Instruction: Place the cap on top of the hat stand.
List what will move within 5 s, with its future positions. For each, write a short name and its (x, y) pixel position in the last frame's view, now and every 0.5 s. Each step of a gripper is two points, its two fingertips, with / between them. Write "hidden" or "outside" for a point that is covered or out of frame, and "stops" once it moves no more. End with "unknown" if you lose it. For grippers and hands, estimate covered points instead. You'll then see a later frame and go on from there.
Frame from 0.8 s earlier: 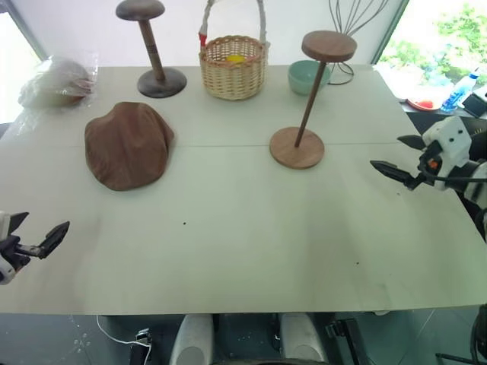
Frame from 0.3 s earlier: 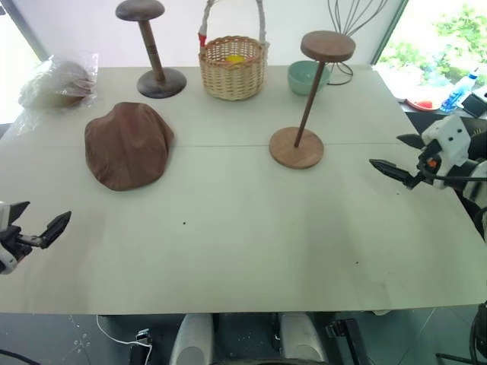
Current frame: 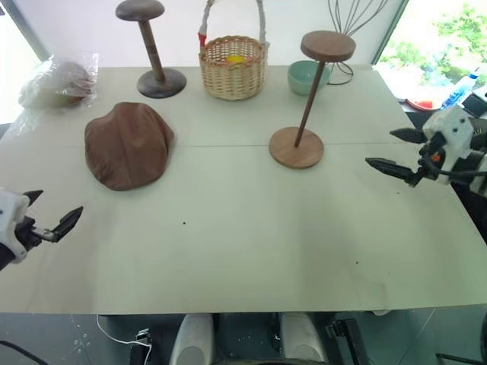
brown flat cap: (129, 146) (129, 146) (129, 146) (132, 141) (134, 135) (147, 83) (235, 6) (324, 22) (334, 57) (326, 69) (320, 66)
left gripper: (43, 190)/(83, 206) (103, 167)/(127, 198) (134, 160)/(142, 183) (129, 147)/(135, 163) (125, 138)/(130, 148) (128, 86)/(131, 92) (134, 9)/(135, 16) (310, 32)/(308, 38) (309, 42)/(307, 48) (273, 54)/(270, 68) (215, 63)/(210, 90)
right gripper: (390, 132)/(365, 159) (336, 119)/(330, 165) (326, 116)/(321, 163) (322, 106)/(315, 154) (321, 98)/(313, 145) (344, 83)/(333, 128) (407, 52)/(387, 94) (452, 43)/(422, 80) (455, 48)/(423, 83) (414, 51)/(382, 92) (352, 52)/(318, 102)

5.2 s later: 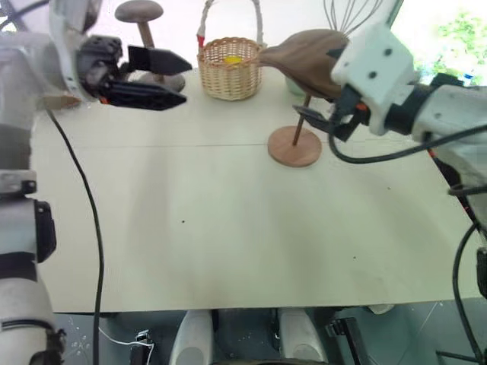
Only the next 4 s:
brown flat cap: (318, 65) (317, 65) (317, 65) (318, 64) (306, 32) (317, 59) (319, 74) (318, 80) (317, 81)
left gripper: (192, 67)/(186, 99) (192, 54)/(188, 80) (193, 49)/(191, 73) (192, 45)/(190, 71) (184, 35)/(183, 62) (183, 29)/(183, 55) (187, 28)/(187, 54) (192, 32)/(192, 58) (194, 37)/(194, 62)
right gripper: (327, 52)/(293, 106) (307, 56)/(281, 96) (295, 56)/(278, 82) (295, 52)/(272, 77) (326, 8)/(321, 20) (326, 58)/(330, 77) (332, 69)/(330, 114) (378, 71)/(357, 120) (433, 63)/(396, 109)

